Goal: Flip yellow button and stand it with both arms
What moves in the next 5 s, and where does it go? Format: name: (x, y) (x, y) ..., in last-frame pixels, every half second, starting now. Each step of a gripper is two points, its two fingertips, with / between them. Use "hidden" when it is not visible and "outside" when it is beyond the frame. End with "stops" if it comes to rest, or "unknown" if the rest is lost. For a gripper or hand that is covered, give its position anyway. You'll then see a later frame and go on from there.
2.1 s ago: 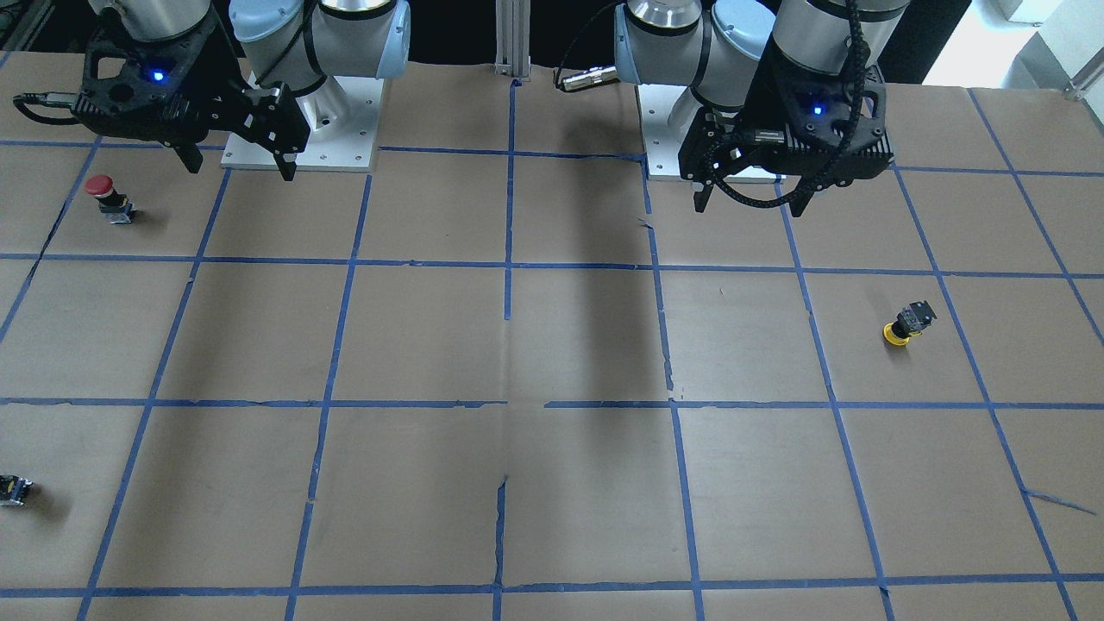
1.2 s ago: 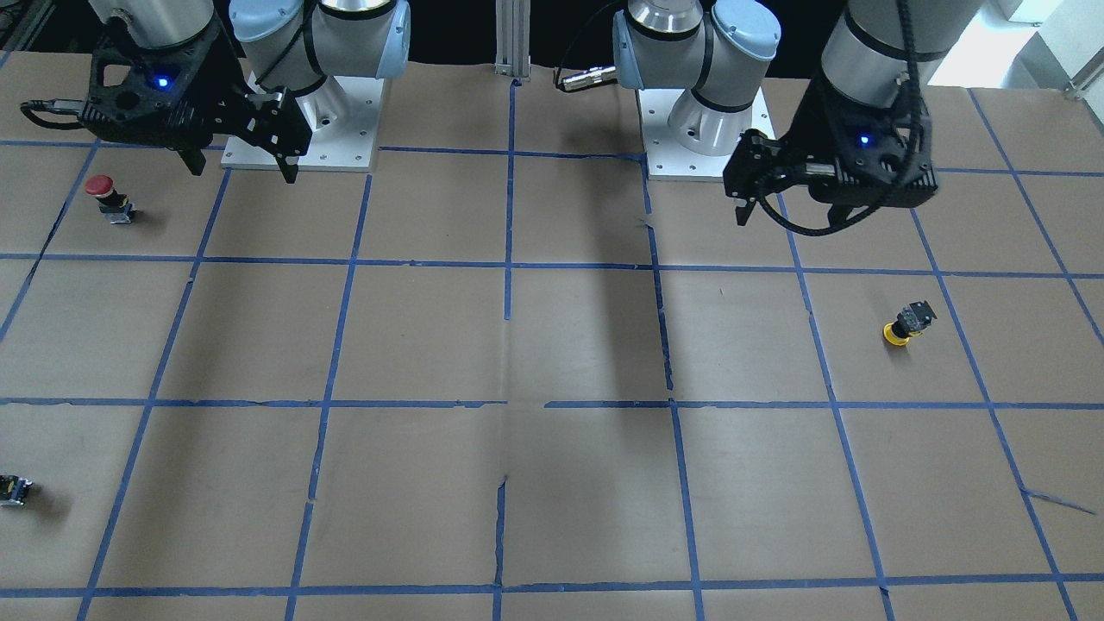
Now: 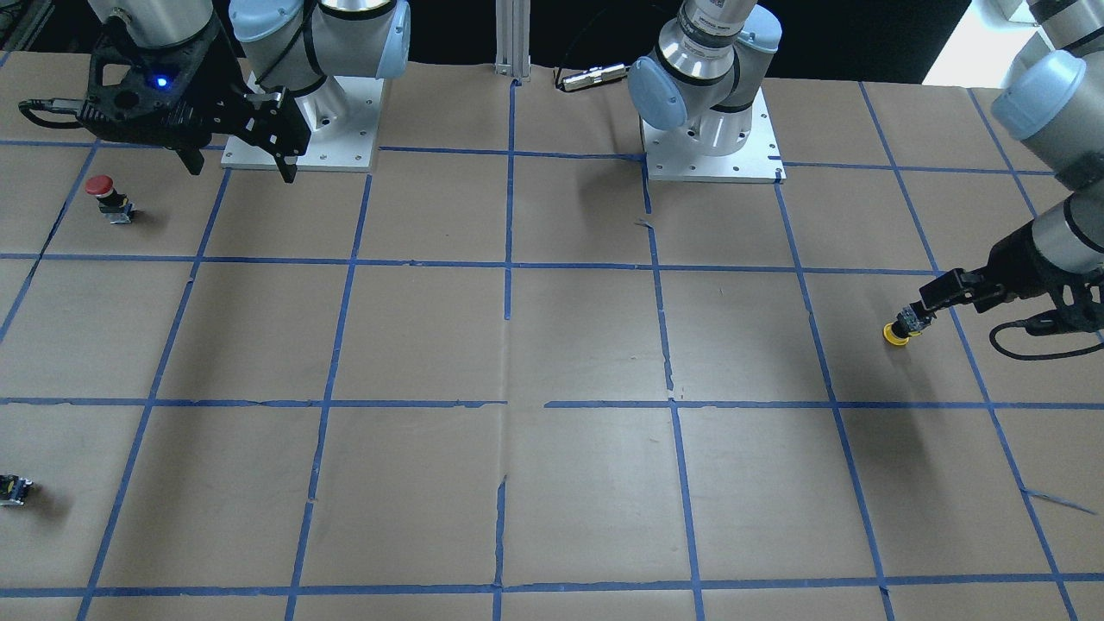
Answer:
yellow push button: (907, 323) (907, 323) (907, 323) (909, 326) (910, 328) (841, 306) (720, 265) (598, 220) (486, 115) (389, 23) (385, 19)
robot's left gripper: (971, 305)/(916, 310) (943, 308)/(894, 315) (936, 304)/(892, 312) (929, 306)/(895, 312) (922, 311)/(905, 314) (921, 321)/(901, 321) (836, 291)/(818, 283) (636, 216)/(620, 194) (491, 106)/(481, 67) (428, 31)/outside (422, 9)/outside
robot's right gripper: (288, 177)/(204, 170) (290, 177)/(206, 170) (291, 181)/(209, 175) (291, 176)/(207, 170) (293, 170)/(211, 164) (287, 172)/(206, 164) (297, 176)/(233, 158) (316, 191)/(285, 158) (289, 179)/(294, 131) (266, 138)/(298, 80) (264, 53)/outside

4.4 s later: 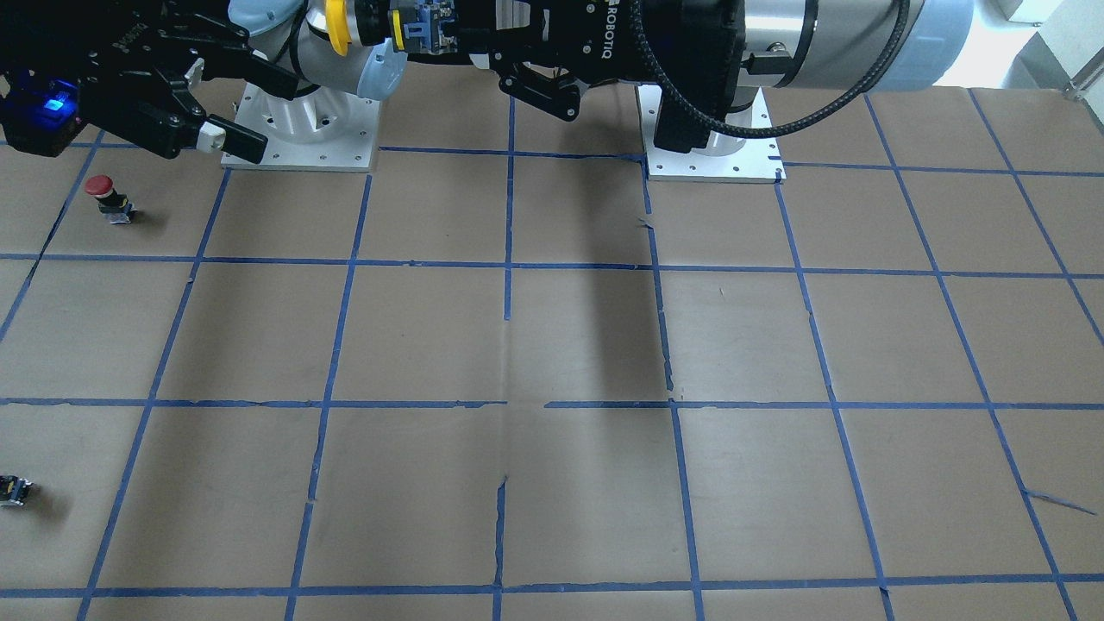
yellow push button: (390, 24) (386, 19) (382, 14) (380, 12) (380, 12) (379, 12) (375, 11) (371, 9) (318, 33) (229, 80) (199, 137)
robot's left gripper: (432, 38)/outside (423, 9)/outside (423, 13)/outside (423, 15)/outside (422, 17)/outside (422, 16)/outside (423, 16)/outside (426, 20)/outside (450, 42)/outside (510, 143)/(470, 56) (634, 236)/(566, 202)
robot's right gripper: (268, 147)/(296, 89) (260, 64)/(304, 8) (271, 18)/outside (308, 14)/outside (318, 20)/outside (331, 21)/outside (343, 4)/outside outside (260, 24)/outside (177, 90)/(215, 70) (202, 161)/(209, 145)

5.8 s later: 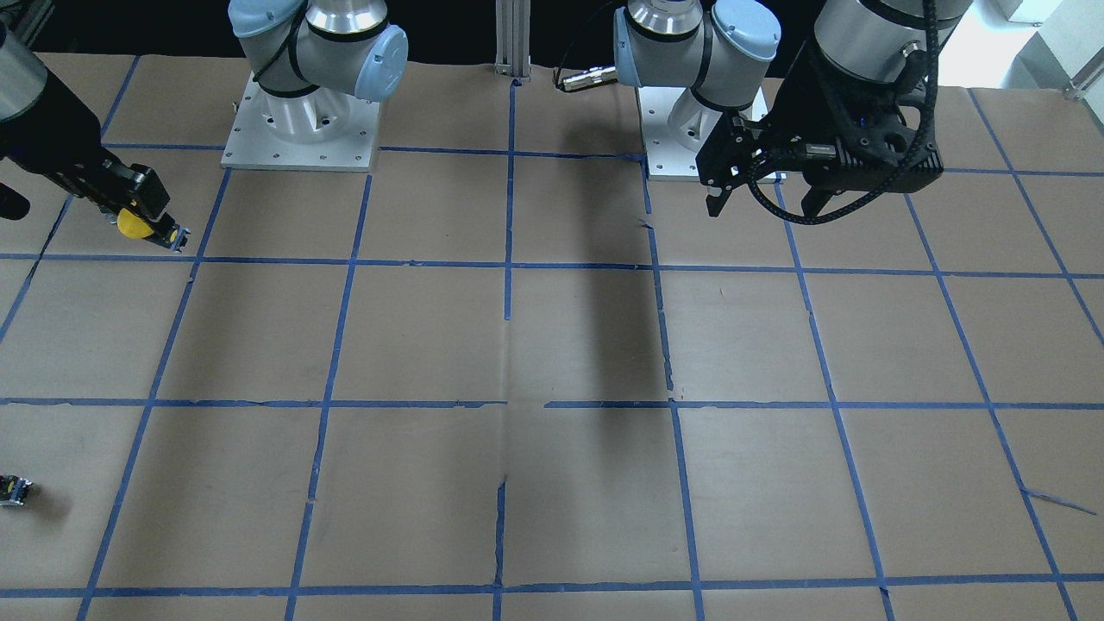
yellow push button: (152, 229) (123, 249) (95, 268) (67, 287) (48, 323) (57, 317) (66, 311) (71, 311) stops
robot's left gripper: (802, 214)/(717, 212) (806, 240)/(722, 241) (812, 248)/(728, 250) (814, 252)/(729, 248) (816, 262)/(731, 258) (824, 261)/(737, 257) (832, 241)/(743, 235) (830, 212)/(742, 201) (825, 209)/(738, 198) (797, 212)/(711, 198) (797, 215)/(711, 202)
robot's right gripper: (170, 227)/(142, 218) (136, 253)/(106, 250) (86, 266)/(56, 266) (80, 286)/(52, 290) (66, 316)/(40, 320) (67, 303)/(41, 308) (82, 301)/(57, 306) (85, 301)/(60, 306) (90, 300)/(54, 307) (78, 275)/(21, 281) (46, 245)/outside

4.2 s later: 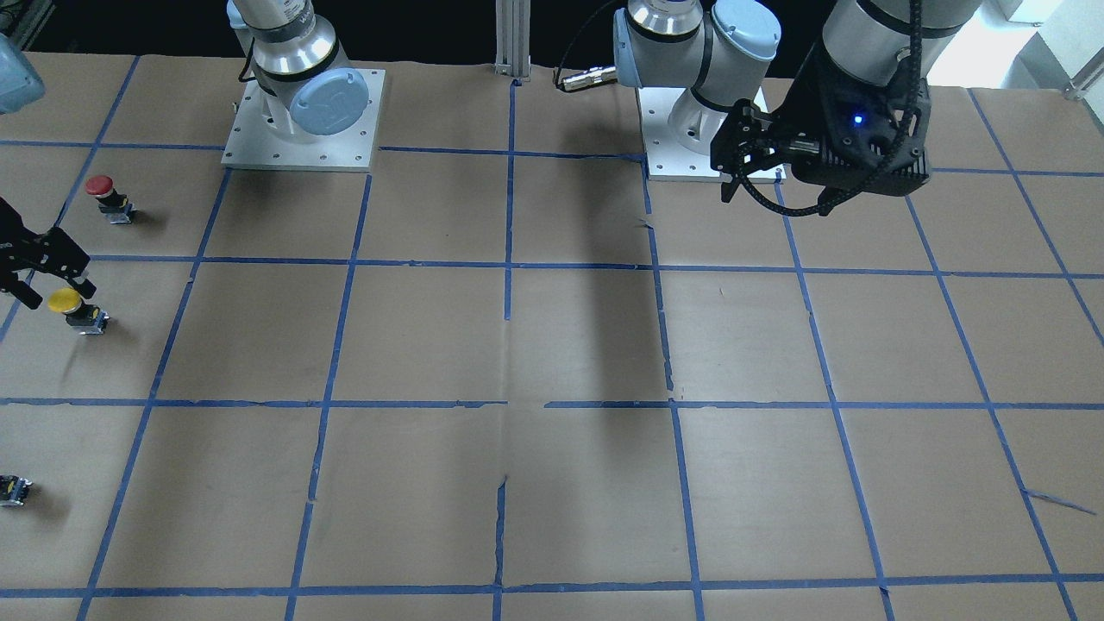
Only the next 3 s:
robot's right gripper: (93, 296)/(48, 304) (66, 263)/(9, 267) (60, 244)/outside (197, 211)/(109, 211) (272, 189)/(189, 185) (301, 185)/(219, 180) (310, 182)/(227, 177)

